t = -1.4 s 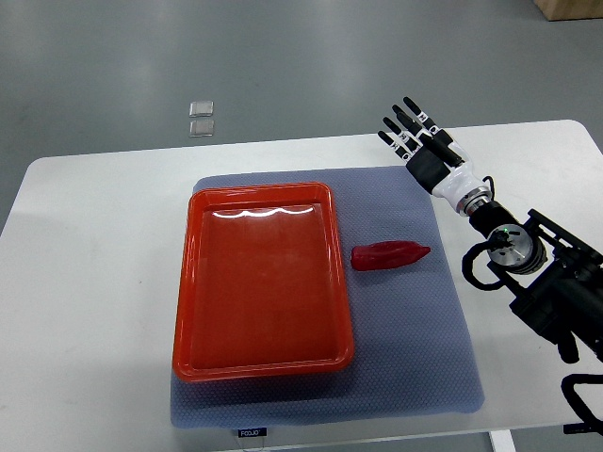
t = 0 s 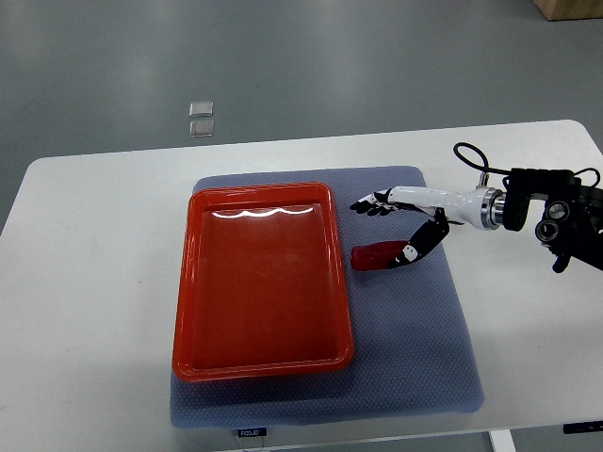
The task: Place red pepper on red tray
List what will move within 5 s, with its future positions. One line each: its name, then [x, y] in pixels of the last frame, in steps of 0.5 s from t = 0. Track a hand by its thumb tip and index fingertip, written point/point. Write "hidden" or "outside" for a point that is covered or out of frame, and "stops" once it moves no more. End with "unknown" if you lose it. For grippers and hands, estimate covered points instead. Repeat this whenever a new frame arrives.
red pepper: [387, 255] [387, 255] [387, 255] [389, 250] [393, 218] [342, 203] [273, 235] [252, 263] [245, 266] [248, 271] [248, 271]
five-fingered robot hand: [389, 265]/[355, 208] [391, 273]/[359, 216] [392, 281]/[362, 227] [393, 264]/[374, 236] [398, 229]/[380, 208] [349, 212]/[330, 191] [283, 242]/[262, 222] [262, 268]/[242, 249] [268, 278]/[234, 231] [292, 191]/[271, 130] [377, 107]/[371, 56]

